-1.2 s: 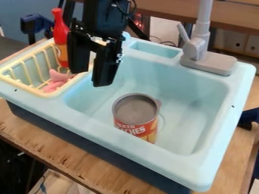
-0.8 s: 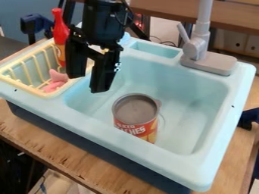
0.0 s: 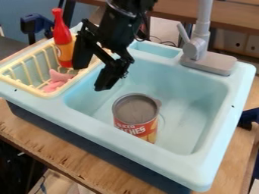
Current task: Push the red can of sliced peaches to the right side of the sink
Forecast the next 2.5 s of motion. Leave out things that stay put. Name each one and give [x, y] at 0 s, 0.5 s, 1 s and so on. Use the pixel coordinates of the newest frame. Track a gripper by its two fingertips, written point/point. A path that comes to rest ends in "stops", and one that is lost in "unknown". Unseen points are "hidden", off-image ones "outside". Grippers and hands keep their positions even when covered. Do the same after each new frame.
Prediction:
red can of sliced peaches: [136, 119] [137, 120] [150, 125] [177, 133] [176, 134] [174, 133]
black robot gripper: [81, 68]/[100, 90] [86, 76]/[104, 98] [103, 85]/[118, 108] [131, 93]/[145, 116] [119, 82]/[141, 106] [106, 74]/[131, 95]

